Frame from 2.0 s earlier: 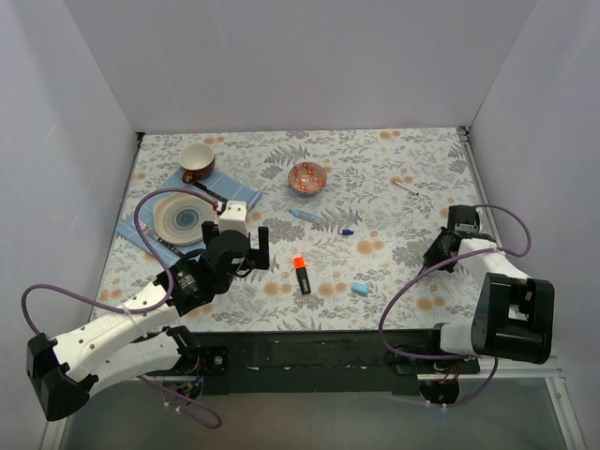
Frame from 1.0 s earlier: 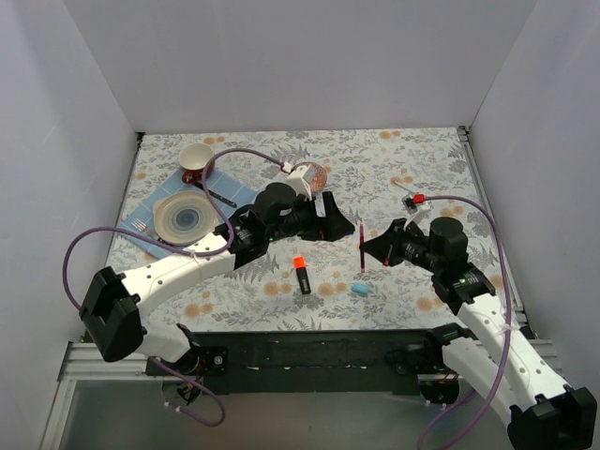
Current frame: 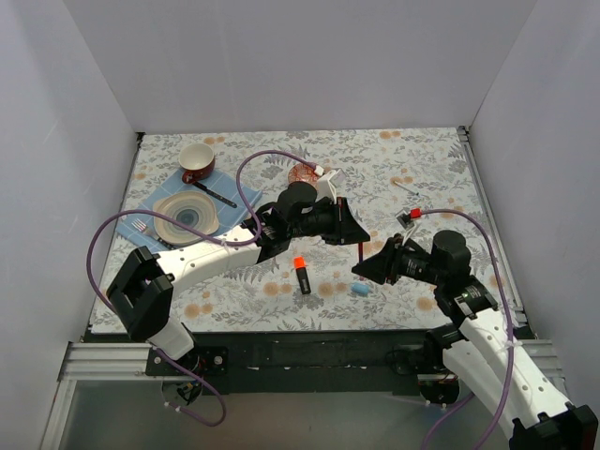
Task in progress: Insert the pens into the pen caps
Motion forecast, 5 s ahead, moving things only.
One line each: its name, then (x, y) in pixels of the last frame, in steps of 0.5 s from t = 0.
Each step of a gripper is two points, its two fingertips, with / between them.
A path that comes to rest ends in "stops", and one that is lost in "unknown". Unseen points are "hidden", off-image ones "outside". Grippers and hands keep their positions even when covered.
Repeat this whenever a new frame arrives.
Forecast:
pink pen: (361, 249) (362, 254) (369, 256) (371, 257) (371, 258) (371, 258) (364, 264) (343, 280) (317, 291) (308, 292) (307, 292)
clear pen cap: (243, 290) (243, 290) (243, 290) (243, 290) hidden hidden hidden (292, 257) (301, 250) stops
robot's left gripper: (367, 237)/(370, 238) (348, 233)/(369, 232) (259, 240)/(273, 226) (234, 288)/(247, 278) (242, 292)/(251, 284) (245, 290)/(250, 287) (260, 275)/(264, 272) (287, 259)/(291, 257) (300, 250)/(302, 249) (299, 253)/(302, 252) (299, 255)/(301, 255)
robot's right gripper: (353, 267)/(356, 264) (356, 272)/(356, 272) (364, 273)/(364, 273) (365, 273)/(365, 273) (365, 274)/(365, 274) (365, 275)/(365, 275) (363, 277)/(363, 277) (340, 294)/(340, 294) (314, 308)/(314, 308) (303, 308)/(303, 308) (302, 309)/(302, 309)

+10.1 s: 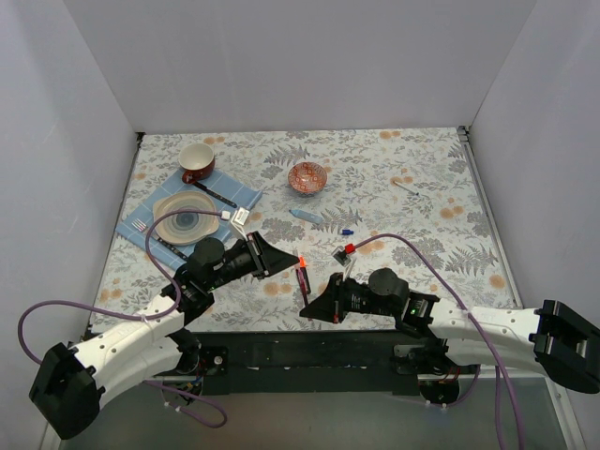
pink pen: (304, 292) (305, 289) (308, 279) (312, 263) (313, 261) (314, 266) (314, 266) (315, 257) (319, 256) (326, 271) (327, 282)
clear pen cap: (297, 258) (300, 259) (303, 255) (310, 243) (311, 242) (312, 247) (312, 247) (310, 238) (313, 238) (324, 249) (326, 259)
robot's left gripper: (297, 259)/(299, 259) (301, 263)/(303, 263) (305, 257)/(306, 257) (310, 268)/(315, 270) (311, 255)/(322, 260) (313, 242)/(325, 245) (319, 246)/(322, 247) (316, 232)/(317, 232) (318, 228)/(320, 227) (338, 240)/(340, 240) (327, 258)/(331, 257)
robot's right gripper: (301, 310)/(301, 310) (300, 306)/(300, 306) (304, 297)/(304, 297) (308, 286)/(308, 286) (307, 287)/(307, 287) (308, 293)/(308, 293) (311, 291)/(311, 291) (316, 274)/(316, 274) (319, 268)/(319, 268) (321, 259)/(329, 252) (355, 280)/(369, 270)

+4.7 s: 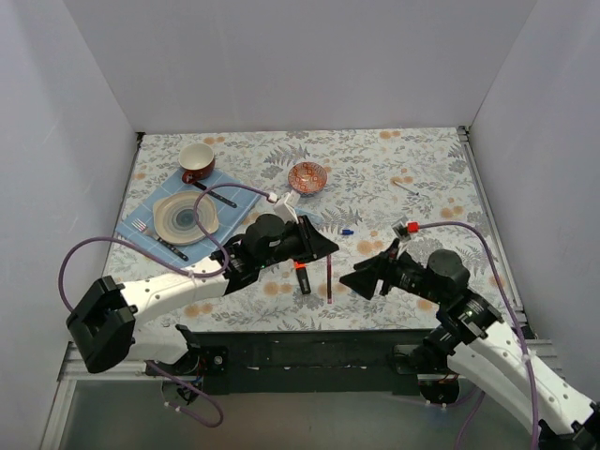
white pen with blue tip: (406, 188) (406, 188) (406, 188) (406, 188) (406, 188) (406, 188) (406, 188) (406, 189) (400, 197) (388, 219) (376, 241)
robot's left gripper: (334, 247)/(338, 247) (325, 262)/(329, 261) (318, 257)/(325, 255) (307, 252)/(325, 247) (267, 226)/(300, 225) (261, 229)/(295, 235) (248, 229)/(283, 238) (246, 227)/(282, 236) (244, 226)/(280, 235) (249, 229)/(284, 239) (297, 248)/(321, 251)
robot's right gripper: (341, 276)/(354, 265) (356, 283)/(373, 277) (359, 284)/(376, 281) (358, 278)/(377, 278) (373, 206)/(397, 210) (389, 176)/(406, 173) (397, 186)/(411, 182) (402, 186)/(408, 184) (400, 195)/(400, 195) (388, 219)/(388, 219) (376, 236)/(376, 236)

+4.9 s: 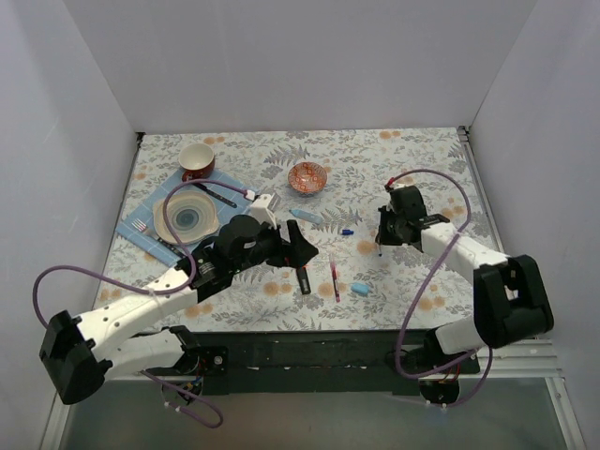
white pen with blue tip: (380, 241) (348, 244) (342, 245) (335, 273) (324, 327) (317, 342) (317, 341) (317, 341) hidden hidden (307, 260)
robot's left gripper: (292, 245)/(317, 249) (326, 253)/(343, 255) (340, 250)/(350, 253) (347, 254)/(348, 254) (323, 242)/(325, 242) (258, 223)/(285, 220) (239, 234)/(268, 230) (235, 237)/(264, 232) (236, 238)/(265, 234) (245, 244)/(270, 240) (290, 267)/(302, 273)
robot's right gripper: (379, 238)/(379, 238) (349, 240)/(349, 240) (344, 241)/(344, 241) (341, 242)/(341, 242) (343, 237)/(349, 236) (332, 311)/(343, 306) (323, 347)/(337, 338) (318, 348)/(328, 342) (317, 348)/(317, 348) (306, 313)/(306, 313) (307, 256)/(307, 256)

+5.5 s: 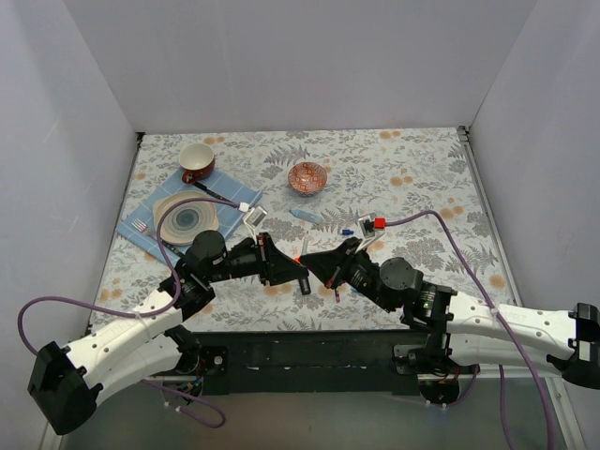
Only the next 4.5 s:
white pen with blue tip: (304, 257) (304, 257) (304, 260) (303, 259) (299, 256) (282, 259) (271, 259) (267, 258) stops
robot's left gripper: (307, 270)/(309, 272) (307, 278)/(307, 279) (307, 283)/(307, 285) (314, 274)/(314, 276) (308, 269)/(310, 270) (285, 267)/(287, 268) (277, 261)/(279, 263) (274, 259)/(277, 261) stops
robot's right gripper: (302, 255)/(302, 255) (301, 251)/(311, 247) (301, 246)/(301, 246) (300, 252)/(300, 252) (308, 252)/(321, 245) (352, 211)/(370, 208) (349, 236)/(354, 229) (342, 231)/(344, 222) (344, 236)/(345, 229) (344, 227)/(344, 227)

